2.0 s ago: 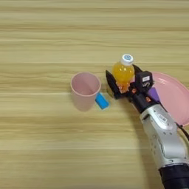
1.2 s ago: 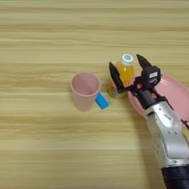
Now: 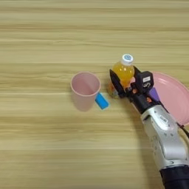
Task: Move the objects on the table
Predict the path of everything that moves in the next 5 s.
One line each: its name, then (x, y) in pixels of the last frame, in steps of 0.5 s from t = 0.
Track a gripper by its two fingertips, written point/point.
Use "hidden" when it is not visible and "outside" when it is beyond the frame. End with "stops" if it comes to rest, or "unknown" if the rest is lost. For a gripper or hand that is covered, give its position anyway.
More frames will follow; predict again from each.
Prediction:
orange juice bottle: (121, 78) (120, 69) (118, 64) (114, 71) (100, 106) (89, 130) (87, 129) (84, 127) stops
black robot gripper: (110, 69)/(131, 64) (108, 63)/(132, 56) (105, 61)/(128, 49) (101, 73)/(119, 53) (88, 114)/(97, 85) (78, 141)/(83, 110) (76, 140)/(82, 107) (73, 139)/(80, 104) (80, 123)/(90, 86) (99, 93)/(113, 62) (120, 66)/(141, 47)

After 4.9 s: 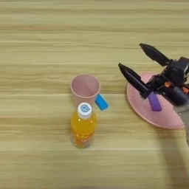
purple block: (154, 100) (154, 100) (154, 100) (154, 100) (154, 100) (155, 99) (153, 94) (148, 88) (142, 83) (128, 105) (122, 129)
black robot gripper: (119, 64)/(140, 44) (126, 75)/(147, 59) (134, 86)/(155, 74) (139, 97)/(161, 87) (139, 98)/(159, 90) (142, 96)/(157, 91) (140, 91)/(152, 87) (137, 84)/(147, 80) (131, 79)/(140, 75) (116, 104)/(123, 97) (110, 131)/(115, 121)

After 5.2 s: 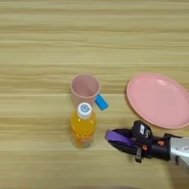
pink plate: (161, 101) (161, 101) (161, 101) (161, 101) (161, 101) (159, 100) (151, 98) (143, 96) (138, 96) stops
black robot gripper: (108, 141)/(112, 130) (107, 144)/(110, 131) (108, 119)/(117, 101) (125, 82)/(145, 70) (132, 85)/(155, 76) (130, 93)/(152, 85) (122, 95)/(143, 85) (114, 92)/(134, 83) (108, 91)/(127, 79) (107, 93)/(121, 72) (105, 94)/(115, 65)

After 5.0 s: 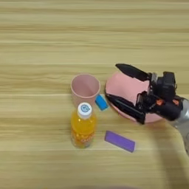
orange juice bottle: (83, 127) (83, 127) (83, 127) (83, 127) (85, 120) (98, 89) (120, 62) (138, 47) (146, 59) (145, 73) (145, 73)
black robot gripper: (105, 94)/(115, 65) (93, 122)/(99, 87) (83, 138)/(86, 103) (78, 138)/(82, 107) (80, 128)/(86, 101) (93, 97)/(105, 73) (114, 65)/(129, 47) (130, 47)/(148, 34) (137, 56)/(155, 46) (136, 71)/(152, 61) (137, 65)/(156, 54)

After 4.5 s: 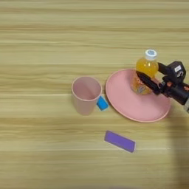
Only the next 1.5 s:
black robot gripper: (136, 71)/(152, 61) (137, 65)/(156, 54) (138, 59)/(160, 48) (139, 53)/(163, 42)

